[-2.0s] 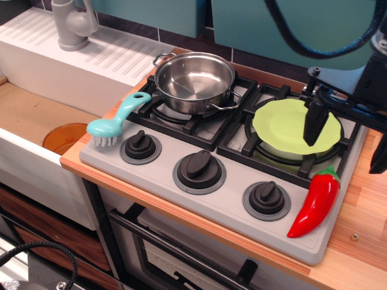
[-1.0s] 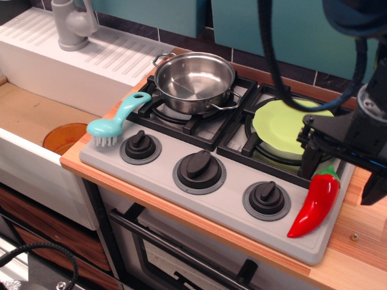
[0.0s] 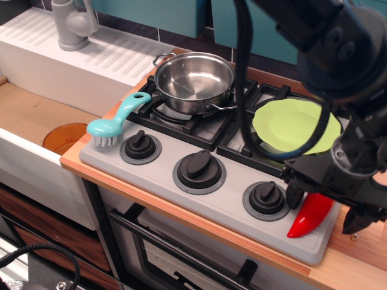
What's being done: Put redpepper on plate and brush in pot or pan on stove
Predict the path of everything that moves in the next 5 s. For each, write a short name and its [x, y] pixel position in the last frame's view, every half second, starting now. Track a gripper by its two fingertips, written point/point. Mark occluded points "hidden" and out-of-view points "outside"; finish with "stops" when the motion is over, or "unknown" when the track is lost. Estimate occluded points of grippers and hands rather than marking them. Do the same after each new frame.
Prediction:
red chili pepper: [317, 203] [321, 206] [317, 214] [331, 178] [328, 138] [305, 127] [302, 141] stops
black robot gripper: [292, 207]/[347, 233] [302, 208]/[340, 225] [298, 217]/[333, 234] [311, 183]/[349, 201] [309, 139]/[346, 156] [289, 128]/[322, 143] [284, 137]/[336, 159] [284, 132]/[337, 155] [246, 100]/[291, 121] [251, 103]/[297, 126] [241, 96]/[285, 123]

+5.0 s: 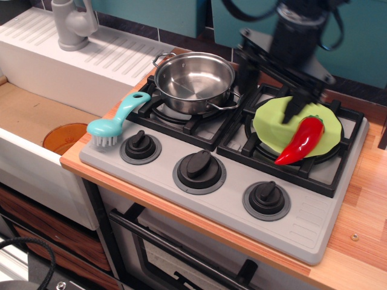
black robot gripper: [241, 96]/[285, 123] [184, 71]/[223, 100] [143, 82]/[181, 109] [145, 85]/[183, 112] [145, 80]/[182, 107] [119, 73]/[154, 99] [104, 75]/[138, 99] [106, 91]/[139, 113] [108, 106]/[141, 126] [120, 111]/[142, 123] [118, 111]/[138, 121]

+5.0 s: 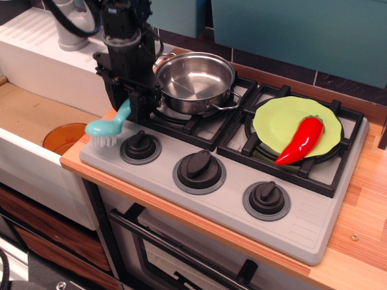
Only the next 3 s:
turquoise dish brush: [115, 120] [134, 81] [153, 42] [196, 51] [206, 62] [198, 69] [195, 69]
black robot gripper: [118, 111]/[138, 121] [137, 72]/[159, 83] [155, 33]/[181, 44] [195, 41]/[220, 52] [207, 44]/[232, 57] [198, 43]/[229, 59] [189, 43]/[227, 62]

